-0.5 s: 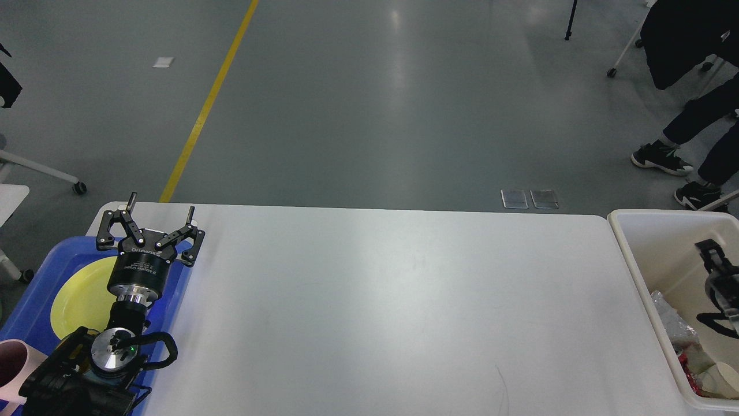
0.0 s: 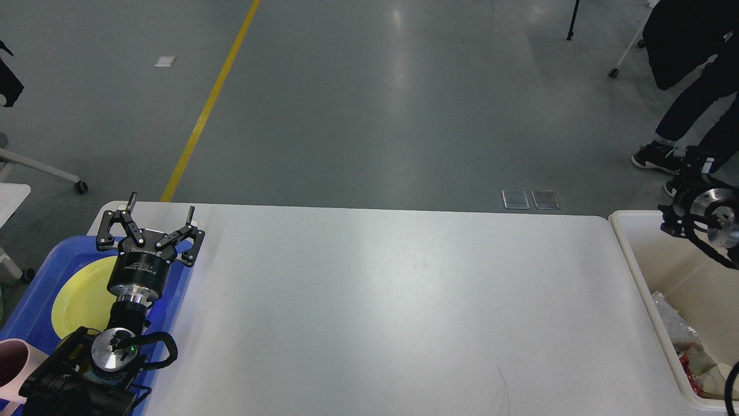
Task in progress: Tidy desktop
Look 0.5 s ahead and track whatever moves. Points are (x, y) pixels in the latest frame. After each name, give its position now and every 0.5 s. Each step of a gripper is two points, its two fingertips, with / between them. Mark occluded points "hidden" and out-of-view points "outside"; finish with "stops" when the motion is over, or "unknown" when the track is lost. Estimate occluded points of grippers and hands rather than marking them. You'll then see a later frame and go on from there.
robot's right gripper: (680, 163)/(669, 208) (650, 128)/(606, 161)

